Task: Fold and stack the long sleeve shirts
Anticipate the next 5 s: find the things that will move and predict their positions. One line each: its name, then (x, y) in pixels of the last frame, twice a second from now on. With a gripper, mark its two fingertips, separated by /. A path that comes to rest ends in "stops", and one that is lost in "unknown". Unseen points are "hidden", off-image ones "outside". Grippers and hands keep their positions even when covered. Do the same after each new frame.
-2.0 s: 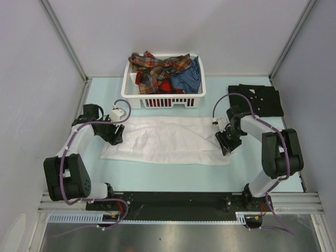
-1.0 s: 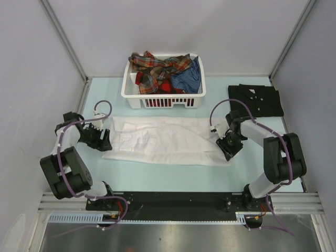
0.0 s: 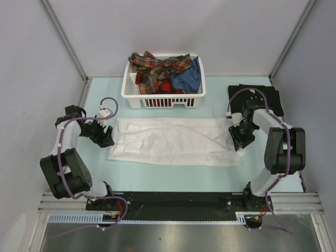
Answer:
white long sleeve shirt: (175, 142) (175, 142) (175, 142) (177, 142) (184, 142) (191, 142) (207, 141) (211, 141) stops
robot's left gripper: (106, 136)/(114, 143) (110, 135)/(117, 144) (110, 136)/(118, 143) (110, 131)/(117, 138) (110, 128)/(118, 135) (124, 132)/(130, 141) (132, 134)/(136, 145) (139, 120)/(143, 129) (142, 123)/(147, 130) stops
robot's right gripper: (236, 150)/(242, 148) (240, 146)/(245, 146) (240, 150)/(241, 150) (241, 148)/(247, 149) (241, 151)/(241, 151) (260, 149)/(260, 149) (279, 126)/(292, 124) (207, 136)/(218, 121) (169, 170)/(170, 156) (152, 176)/(152, 167) (151, 171)/(152, 161)

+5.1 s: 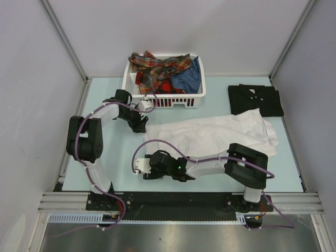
white long sleeve shirt: (211, 141) (211, 141) (211, 141) (211, 141) (214, 140) (219, 139) (227, 139) (235, 139) stops
robot's left gripper: (142, 124)/(146, 132) (144, 128)/(146, 132) (144, 123)/(147, 130) (146, 121)/(149, 128) (148, 130)/(148, 130) (167, 113)/(167, 113) (202, 113)/(202, 113) (216, 115)/(216, 115) (200, 108)/(207, 119) (189, 112)/(193, 123) (186, 128)/(192, 134)
robot's right gripper: (151, 171)/(152, 161) (149, 167)/(149, 162) (150, 165)/(150, 165) (151, 164)/(151, 164) (153, 163)/(153, 163) (168, 157)/(168, 157) (210, 151)/(210, 151) (230, 157)/(230, 157) (235, 161)/(241, 151) (247, 152)/(255, 145) (248, 161)/(259, 151)

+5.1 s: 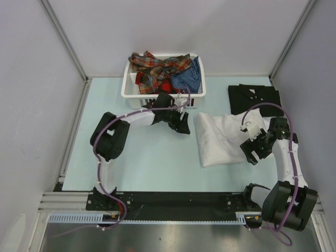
white long sleeve shirt: (235, 139) (235, 139) (235, 139) (235, 139) (228, 140) (211, 145) (208, 146) (207, 145) (205, 145) (198, 152) (185, 158)
robot's left gripper: (185, 129)/(191, 133) (197, 127)/(201, 127) (193, 135)/(197, 134) (192, 134)/(197, 132) (198, 134)/(198, 134) (170, 155)/(174, 153) (162, 131)/(167, 135) (166, 129)/(168, 137) (170, 138)/(169, 144) (159, 167)/(159, 168) (154, 168)/(152, 177)
robot's right gripper: (248, 160)/(260, 150) (262, 149)/(279, 144) (269, 149)/(287, 145) (270, 149)/(288, 147) (270, 149)/(288, 147) (257, 144)/(273, 140) (246, 150)/(255, 149) (241, 142)/(247, 141) (238, 139)/(243, 137) (227, 138)/(231, 135) (201, 141)/(204, 136)

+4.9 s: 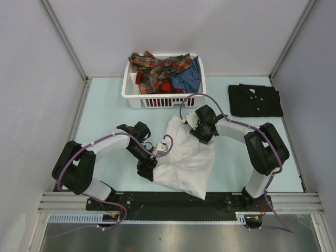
white long sleeve shirt: (186, 159) (179, 154) (179, 154) (179, 153) (180, 150) stops
robot's left gripper: (155, 171)/(153, 180) (146, 148)/(149, 154) (149, 137)/(156, 138) (154, 133)/(157, 132) (158, 129)/(158, 129) (153, 127)/(159, 126) (149, 159)/(156, 156) (152, 173)/(159, 169) (155, 170)/(159, 168) (154, 177)/(154, 177) (151, 164)/(156, 163)
robot's right gripper: (202, 142)/(205, 137) (194, 130)/(197, 125) (198, 124)/(206, 117) (201, 130)/(208, 129) (200, 124)/(200, 124) (202, 117)/(210, 119) (204, 147)/(213, 152) (200, 162)/(209, 170) (200, 166)/(205, 170) (204, 177)/(204, 178) (203, 160)/(213, 165)

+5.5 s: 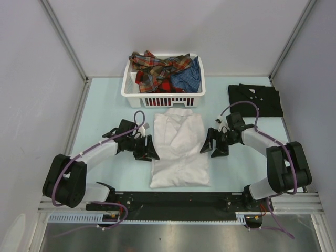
robot's left gripper: (152, 160)/(159, 158) (155, 153)/(161, 153) (156, 152)/(161, 152) (154, 156)/(160, 156) (155, 157)/(160, 157) (154, 158)/(161, 158) (161, 165)/(164, 165) (160, 181)/(166, 179) (156, 163)/(165, 164) (148, 161)/(157, 156) (154, 163)/(162, 159)
robot's right gripper: (201, 152)/(211, 156) (199, 145)/(208, 146) (194, 156)/(194, 156) (189, 158)/(189, 158) (183, 155)/(185, 156) (180, 142)/(187, 149) (185, 147)/(189, 149) (192, 175)/(196, 178) (186, 161)/(191, 162) (186, 163)/(190, 163) (184, 169)/(188, 169)

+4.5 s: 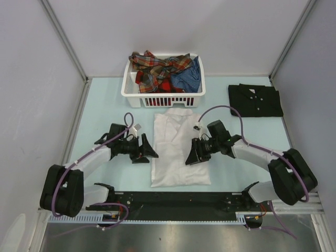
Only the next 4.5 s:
robot's left gripper: (150, 161)/(158, 156) (154, 163)/(163, 159) (156, 153)/(163, 150) (157, 146)/(160, 145) (166, 145)/(166, 145) (174, 154)/(174, 155) (182, 167)/(182, 167) (180, 164)/(180, 172) (171, 155)/(174, 164) (174, 157)/(176, 161)
robot's right gripper: (186, 164)/(189, 163) (184, 170)/(188, 170) (179, 157)/(184, 156) (176, 138)/(184, 135) (179, 133)/(184, 128) (184, 143)/(190, 144) (185, 155)/(193, 162) (193, 167)/(193, 167) (196, 172)/(196, 172) (197, 179)/(197, 179)

